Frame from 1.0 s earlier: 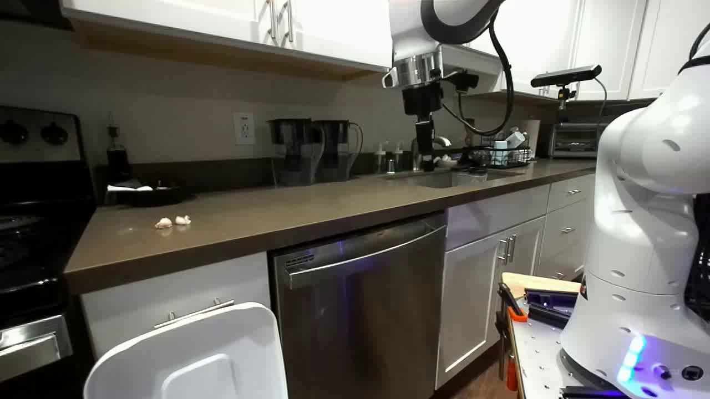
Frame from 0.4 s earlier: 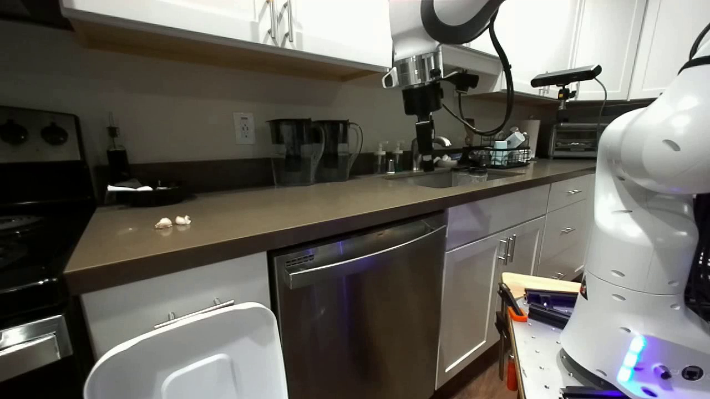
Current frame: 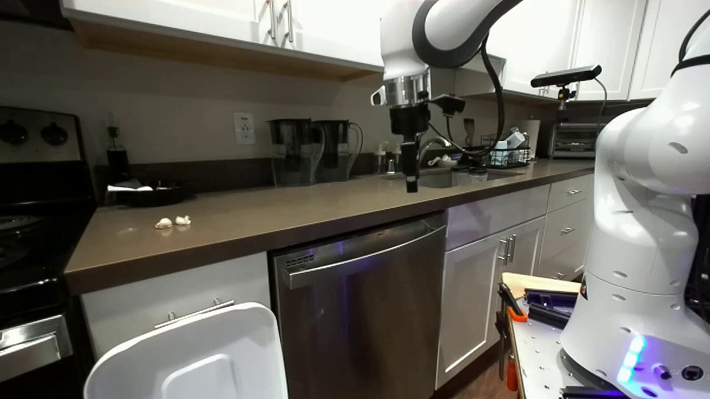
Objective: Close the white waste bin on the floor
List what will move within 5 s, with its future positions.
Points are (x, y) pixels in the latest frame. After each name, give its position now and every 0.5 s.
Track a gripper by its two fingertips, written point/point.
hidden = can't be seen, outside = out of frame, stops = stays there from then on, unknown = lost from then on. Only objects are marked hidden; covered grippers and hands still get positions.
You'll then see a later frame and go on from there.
black robot gripper: (412, 192)/(413, 186) (358, 234)/(369, 223) (300, 250)/(323, 238) (272, 268)/(292, 259) (245, 286)/(260, 279) (228, 305)/(239, 300) (229, 325)/(236, 320) (268, 380)/(275, 378) outside outside outside

